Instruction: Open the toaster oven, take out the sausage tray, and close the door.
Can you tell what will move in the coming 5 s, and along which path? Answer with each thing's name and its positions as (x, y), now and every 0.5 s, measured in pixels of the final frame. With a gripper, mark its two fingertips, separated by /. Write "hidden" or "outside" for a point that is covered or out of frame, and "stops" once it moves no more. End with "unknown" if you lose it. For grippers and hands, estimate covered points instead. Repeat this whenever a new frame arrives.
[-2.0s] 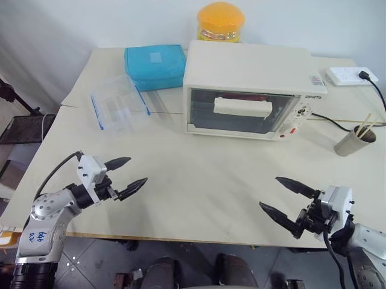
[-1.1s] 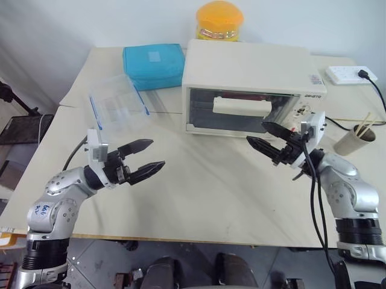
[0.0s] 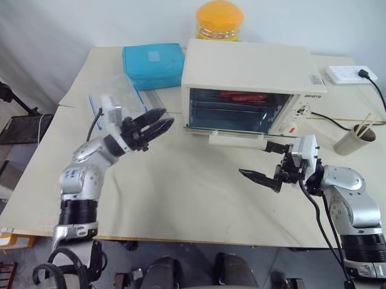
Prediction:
glass oven door with white handle: (238, 134) (241, 142) (249, 158) (238, 162) (236, 164) (234, 163) (232, 163) (230, 163) stops
white toaster oven: (252, 90) (254, 90) (270, 95) (258, 94) (258, 94) (255, 93) (253, 93) (249, 93) stops
metal baking tray: (240, 98) (242, 98) (255, 104) (244, 102) (244, 102) (241, 102) (239, 101) (236, 101) stops
red sausage: (241, 95) (243, 94) (255, 100) (246, 99) (246, 99) (243, 98) (241, 98) (238, 98) stops
red sausage: (241, 96) (242, 96) (255, 102) (245, 101) (245, 100) (243, 100) (240, 100) (237, 100) stops
red sausage: (249, 98) (252, 98) (265, 105) (255, 103) (254, 103) (252, 102) (250, 102) (247, 102) stops
left gripper: (166, 110)/(174, 119) (197, 117)/(198, 120) (204, 144)/(206, 146) (206, 156)/(206, 158) (195, 162)/(197, 166) (182, 157)/(189, 168) (169, 151)/(181, 170) (165, 146)/(181, 169) (170, 143)/(185, 166) (180, 134)/(195, 157) (196, 113)/(209, 134)
right gripper: (251, 143)/(238, 170) (252, 149)/(239, 176) (285, 184)/(265, 206) (327, 183)/(300, 203) (333, 138)/(304, 164) (295, 123)/(277, 143) (258, 108)/(249, 122) (231, 99)/(228, 109) (220, 101)/(219, 110) (217, 101)/(216, 107) (217, 102)/(217, 105)

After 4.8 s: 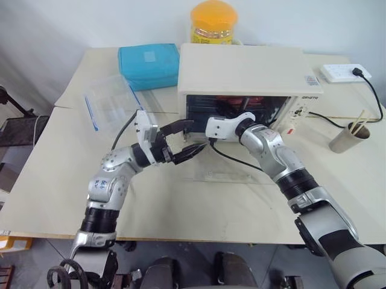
glass oven door with white handle: (229, 163) (229, 161) (233, 163) (237, 165) (238, 161) stops
white toaster oven: (248, 92) (248, 92) (256, 93) (263, 95) (264, 95) (262, 93) (261, 93) stops
metal baking tray: (235, 101) (235, 102) (240, 116) (245, 130) (246, 130) (246, 128) (247, 145) (249, 141) (232, 140) (220, 141) (209, 142)
red sausage: (237, 98) (238, 98) (246, 115) (254, 132) (255, 130) (255, 128) (255, 144) (262, 141) (245, 137) (234, 138) (222, 139)
red sausage: (236, 100) (237, 101) (244, 119) (251, 137) (252, 136) (252, 135) (253, 151) (258, 148) (242, 144) (232, 147) (221, 149)
red sausage: (246, 102) (247, 104) (255, 123) (264, 142) (265, 141) (264, 140) (267, 156) (272, 154) (257, 148) (246, 150) (235, 151)
left gripper: (194, 121)/(207, 143) (198, 101)/(212, 121) (188, 110)/(200, 126) (177, 119)/(189, 131) (184, 128)/(194, 142) (196, 116)/(207, 133) (198, 110)/(209, 123) (201, 141)/(202, 144) (202, 134)/(201, 136) (192, 140)/(191, 143) (182, 147)/(181, 149)
right gripper: (217, 101)/(217, 104) (217, 104)/(217, 107) (224, 124)/(224, 128) (231, 144)/(231, 149) (231, 143)/(232, 148) (231, 142)/(232, 147) (233, 158)/(235, 163) (234, 156)/(235, 161) (221, 157)/(223, 161) (240, 157)/(238, 164) (259, 157)/(254, 167)

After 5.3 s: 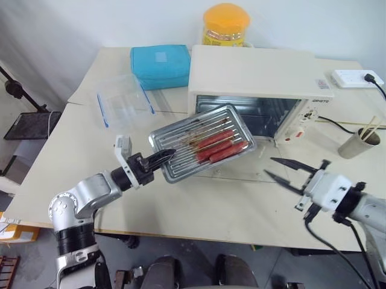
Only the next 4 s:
glass oven door with white handle: (238, 160) (238, 160) (237, 161) (240, 146) (243, 131) (246, 119) (246, 119) (246, 119) (242, 119)
metal baking tray: (203, 143) (182, 155) (159, 170) (155, 171) (151, 172) (159, 179) (185, 180) (212, 181) (225, 182)
red sausage: (215, 139) (196, 150) (176, 161) (169, 159) (162, 157) (169, 166) (195, 173) (221, 181) (235, 184)
red sausage: (214, 150) (195, 160) (175, 170) (171, 171) (168, 173) (174, 184) (198, 187) (222, 190) (235, 191)
red sausage: (228, 152) (209, 159) (188, 168) (185, 169) (182, 171) (189, 185) (212, 191) (235, 196) (247, 199)
left gripper: (176, 151)/(175, 154) (155, 164)/(155, 167) (134, 179)/(134, 183) (130, 179)/(131, 183) (127, 179)/(127, 183) (131, 182)/(131, 185) (159, 176)/(158, 179) (186, 170)/(185, 173) (189, 164)/(188, 167)
right gripper: (270, 158)/(264, 169) (285, 166)/(284, 169) (285, 172)/(284, 174) (282, 167)/(278, 176) (279, 162)/(273, 177) (285, 164)/(274, 192) (298, 176)/(285, 205) (311, 187)/(296, 218) (319, 193)/(303, 225)

